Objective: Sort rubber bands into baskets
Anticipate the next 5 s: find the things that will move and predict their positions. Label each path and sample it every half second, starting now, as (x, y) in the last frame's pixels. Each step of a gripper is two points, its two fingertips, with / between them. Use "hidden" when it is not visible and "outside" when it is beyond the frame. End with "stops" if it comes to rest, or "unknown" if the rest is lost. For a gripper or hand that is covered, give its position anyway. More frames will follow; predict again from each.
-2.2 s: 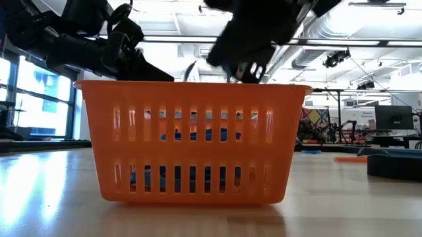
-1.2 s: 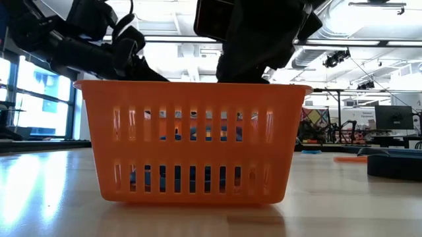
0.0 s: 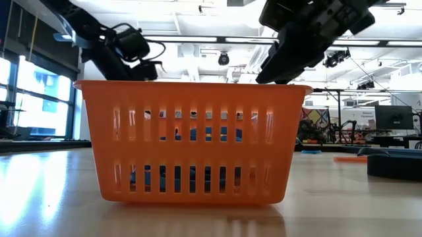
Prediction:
robot's left gripper: (154, 121)/(154, 121) (157, 137)/(157, 137) (155, 149)/(155, 151) (156, 147)/(156, 147) (187, 111)/(187, 111) (217, 92)/(217, 92) (225, 125)/(225, 125) (219, 144)/(219, 144) (229, 116)/(229, 117) (226, 90)/(226, 88) (193, 72)/(192, 67)
robot's right gripper: (260, 80)/(260, 80) (258, 81)/(258, 81) (258, 81)/(258, 81) (262, 82)/(262, 82) (285, 64)/(285, 64) (295, 59)/(295, 59) (296, 60)/(296, 60) (295, 63)/(295, 63) (297, 79)/(297, 80) (327, 116)/(331, 114) (350, 127)/(354, 123)

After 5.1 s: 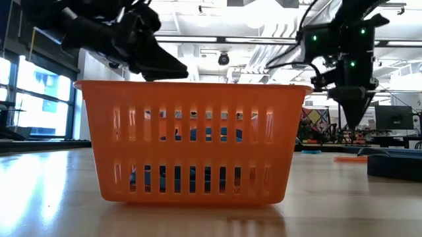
robot's left gripper: (188, 74)/(187, 69) (178, 80)/(176, 75) (172, 87)/(170, 81) (172, 87)/(170, 81) (173, 90)/(173, 84) (174, 89)/(173, 86) stops
robot's right gripper: (352, 129)/(357, 125) (372, 148)/(377, 144) (372, 155)/(379, 152) (374, 157)/(376, 156) (287, 111)/(287, 111) (229, 99)/(229, 99) (216, 116)/(216, 116) (209, 130)/(209, 130) (213, 132)/(213, 132) (213, 133)/(218, 133) (212, 111)/(212, 111)

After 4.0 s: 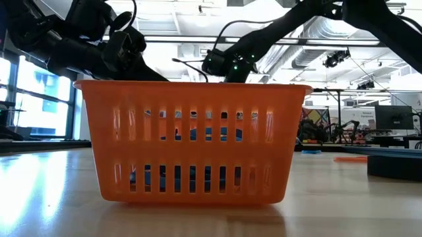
robot's left gripper: (173, 89)/(173, 86) (173, 90)/(173, 87) (172, 91)/(172, 88) (169, 110)/(169, 109) (148, 127)/(148, 127) (134, 127)/(135, 128) (127, 147)/(129, 150) (128, 149)/(129, 149) (145, 128)/(145, 128) (166, 70)/(166, 70) (189, 22)/(189, 22)
robot's right gripper: (213, 132)/(213, 132) (213, 133)/(218, 133) (212, 111)/(212, 111) (247, 96)/(247, 96) (270, 108)/(270, 108) (267, 103)/(267, 103) stops

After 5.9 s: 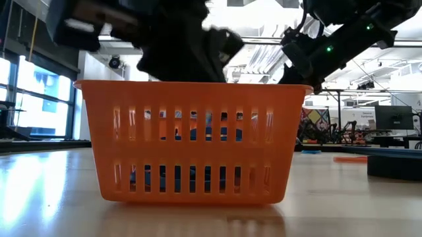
blue rubber band: (207, 122) (218, 133) stops
robot's left gripper: (228, 108)/(228, 108) (212, 118)/(202, 119) (234, 53)/(225, 48) (216, 6)/outside outside outside outside outside outside (176, 22)/(173, 16) (177, 37)/(176, 33)
robot's right gripper: (267, 100)/(267, 100) (275, 98)/(275, 98) (296, 78)/(296, 78) (325, 54)/(325, 54) outside outside outside outside outside outside (257, 28)/(257, 29)

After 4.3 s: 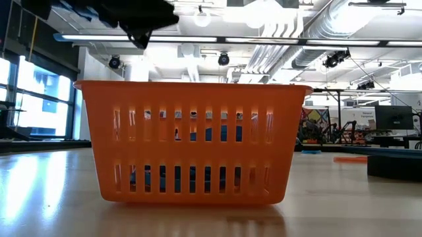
blue rubber band: hidden hidden hidden (212, 96) (225, 128) (228, 134) stops
robot's left gripper: (177, 15)/(173, 6) (176, 34)/(174, 30) (177, 38)/(176, 34) (177, 38)/(177, 35) (177, 38)/(177, 35) (177, 39)/(176, 35) (177, 39)/(176, 36) (177, 39)/(176, 36) (178, 38)/(177, 35) (170, 43)/(170, 42) (170, 44)/(170, 44)
robot's right gripper: outside (313, 55)/(312, 55) (231, 52)/(231, 52) (206, 83)/(206, 83) (202, 92)/(201, 103) (245, 62)/(241, 73) (310, 123)/(309, 122) (335, 162)/(338, 160) (319, 148)/(319, 148) (248, 92)/(248, 92) (211, 116)/(211, 116)

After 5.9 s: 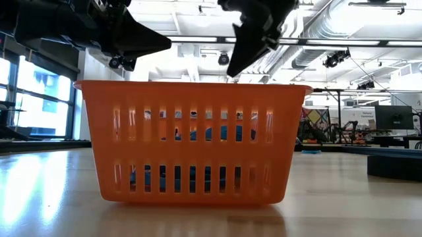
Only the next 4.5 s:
robot's right gripper: (230, 75)/(231, 75) (306, 64)/(306, 64) outside outside outside outside (281, 74)/(281, 74) (211, 75)/(211, 75) (209, 118)/(209, 118) (218, 126)/(220, 125)

